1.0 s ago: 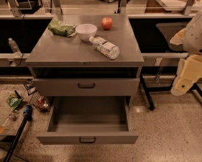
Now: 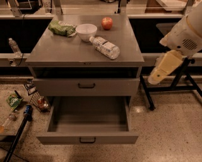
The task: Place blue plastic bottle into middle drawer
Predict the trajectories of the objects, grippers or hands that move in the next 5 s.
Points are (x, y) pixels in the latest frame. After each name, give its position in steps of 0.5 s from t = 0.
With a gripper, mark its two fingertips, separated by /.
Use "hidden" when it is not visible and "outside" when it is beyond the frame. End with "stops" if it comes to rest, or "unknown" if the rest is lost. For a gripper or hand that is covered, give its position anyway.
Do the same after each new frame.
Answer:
clear plastic bottle with white label: (105, 47) (105, 47) (105, 47) (105, 47) (105, 47) (105, 47) (105, 47) (105, 47) (106, 48) (109, 54) (110, 63)
robot gripper with yellow fingers: (152, 81)/(161, 42) (135, 70)/(153, 40) (126, 65)/(147, 38) (120, 63)/(141, 39) (112, 59)/(131, 39) (110, 57)/(124, 41) (107, 55)/(118, 43) (107, 53)/(114, 44) (110, 53)/(117, 44) (116, 60)/(122, 48) (120, 72)/(123, 56)

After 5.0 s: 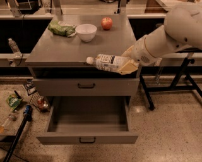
clear plastic bottle with white label: (110, 63) (106, 81) (102, 92) (96, 101) (91, 109) (88, 114) (87, 117) (90, 121) (91, 121) (93, 121) (95, 121)
robot gripper with yellow fingers: (120, 72)/(123, 56) (116, 89)/(118, 74) (111, 100)/(113, 85) (107, 108)/(108, 94) (102, 117)/(103, 103) (96, 121)/(97, 107) (96, 123)/(97, 110) (97, 127)/(98, 115) (98, 127)/(99, 115) (98, 128)/(102, 111) (98, 130)/(104, 107)

